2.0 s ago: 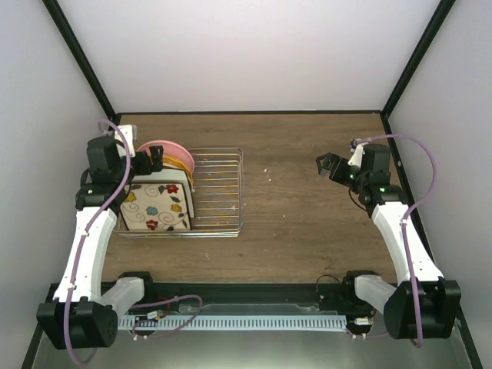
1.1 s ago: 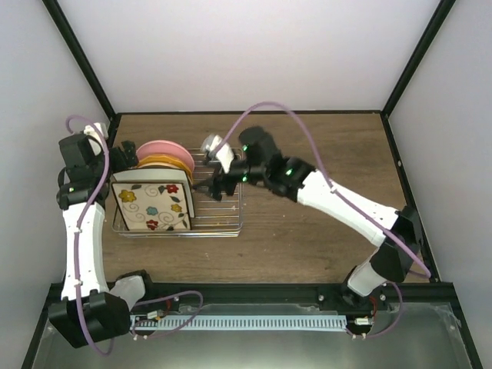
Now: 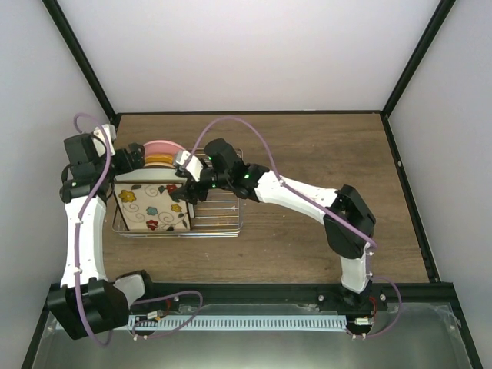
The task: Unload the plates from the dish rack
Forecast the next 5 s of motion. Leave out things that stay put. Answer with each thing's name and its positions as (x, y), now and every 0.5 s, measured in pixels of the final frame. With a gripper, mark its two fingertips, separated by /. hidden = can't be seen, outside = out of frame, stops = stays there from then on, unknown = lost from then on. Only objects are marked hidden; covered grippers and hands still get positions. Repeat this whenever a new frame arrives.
square floral plate: (152, 206) (152, 206) (152, 207) (158, 195) (172, 176) (228, 148) (300, 128) (303, 138) (288, 143) (283, 147) (283, 151)
robot's left gripper: (115, 155)/(143, 148) (119, 152)/(146, 146) (121, 152)/(147, 146) (112, 126)/(139, 121) (100, 91)/(127, 84) (92, 73)/(119, 67) (105, 95)/(129, 87) (110, 102)/(133, 93) (111, 104)/(134, 95) (112, 106)/(135, 97) (115, 112)/(138, 103)
robot's right gripper: (170, 195)/(176, 176) (167, 198)/(171, 184) (167, 191)/(168, 189) (174, 182)/(175, 180) (192, 165)/(193, 162) (261, 93)/(263, 92) (344, 113)/(345, 115) (325, 143)/(325, 145) (306, 151)/(307, 152) (304, 148)/(306, 162) (301, 156)/(305, 179)

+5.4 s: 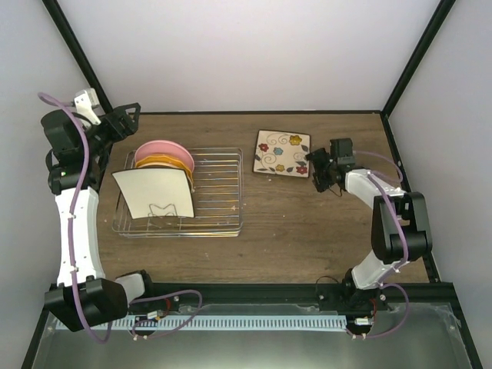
square cream plate: (155, 193) (155, 193) (155, 193) (156, 193) (157, 192) (159, 183) (173, 164) (244, 115) (289, 115) (282, 129) (286, 144)
robot's left gripper: (116, 114)/(138, 105) (118, 113)/(140, 105) (119, 114)/(141, 106) (118, 120)/(143, 114) (116, 128)/(143, 124) (116, 128)/(143, 124) (105, 107)/(133, 102) (94, 83)/(121, 74) (103, 95)/(128, 86) (106, 100)/(131, 92) (108, 102)/(133, 94)
robot's right gripper: (304, 157)/(313, 179) (209, 148)/(218, 135) (180, 178)/(182, 164) (172, 185)/(173, 177) (174, 177)/(174, 176) (178, 168)/(178, 167) (192, 157)/(192, 156) (274, 93)/(275, 93) (318, 117)/(318, 118) (309, 121)/(309, 121) (311, 138)/(311, 139)

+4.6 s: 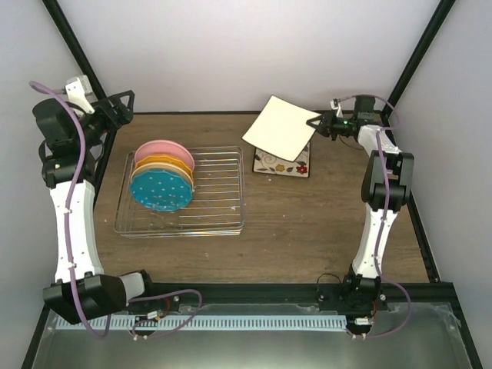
square cream plate: (281, 128) (286, 145) (286, 148) (286, 152) (289, 145) (296, 142) (295, 143) (291, 145) (288, 147) (284, 150) (281, 152)
robot's left gripper: (107, 101)/(132, 93) (109, 103)/(134, 95) (111, 105)/(135, 98) (113, 106)/(138, 100) (114, 107)/(139, 101) (116, 107)/(140, 101) (118, 107)/(142, 102) (120, 108)/(143, 103) (121, 110)/(144, 104) stops
robot's right gripper: (308, 123)/(308, 124) (312, 135)/(312, 136) (311, 142)/(311, 143) (309, 147)/(309, 148) (312, 142)/(312, 143) (322, 143)/(322, 143) (313, 149)/(314, 149) (311, 161)/(311, 162) (305, 160)/(305, 161) (301, 159)/(301, 162) (299, 155)/(298, 168)

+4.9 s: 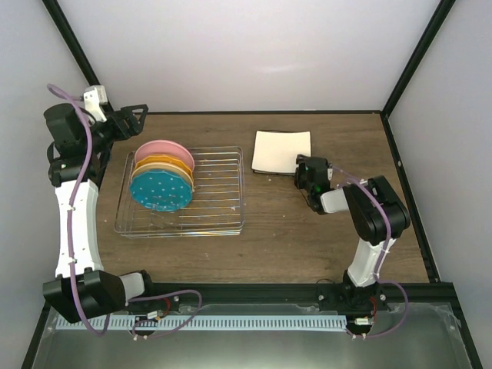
robot's right gripper: (299, 155)/(298, 168) (295, 163)/(294, 179) (294, 159)/(293, 176) (298, 156)/(297, 177) (302, 167)/(303, 188) (263, 144)/(278, 150) (173, 188)/(179, 174) (160, 185)/(165, 169) (155, 186)/(161, 168) (157, 186)/(162, 169) (161, 179)/(162, 174)

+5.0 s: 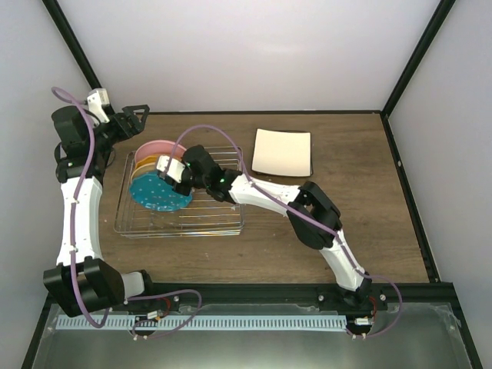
blue polka-dot plate: (161, 191) (162, 192) (172, 178) (204, 133) (282, 120) (349, 153) (352, 161) (352, 168) (349, 173) stops
robot's left gripper: (128, 115)/(147, 107) (127, 113)/(147, 105) (124, 103)/(143, 95) (118, 85)/(136, 78) (120, 85)/(137, 77) (121, 87)/(138, 79) (122, 92)/(139, 84) (123, 94)/(140, 86) stops
robot's right gripper: (161, 179)/(162, 174) (162, 178)/(163, 174) (171, 166)/(172, 162) (198, 127)/(200, 123) (355, 104)/(358, 106) (371, 154)/(373, 157) (373, 165)/(374, 169) (371, 172)/(374, 178) (366, 176)/(373, 192) (382, 125)/(392, 141) (192, 149)/(203, 142)

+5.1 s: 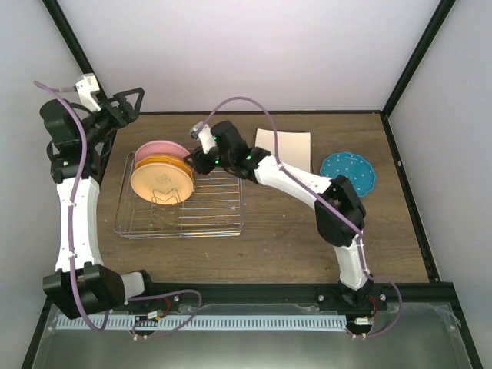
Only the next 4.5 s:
round pale orange plate: (161, 184) (161, 184) (162, 183) (163, 182) (164, 181) (169, 162) (278, 133) (286, 184) (291, 222) (295, 220)
robot's right gripper: (187, 158)/(196, 150) (177, 164)/(182, 156) (172, 173)/(177, 166) (176, 173)/(178, 170) (180, 168)/(181, 166) (192, 140)/(193, 139) (310, 123)/(311, 123) (308, 204)/(309, 204) (320, 222)/(320, 222) (317, 220)/(330, 224)

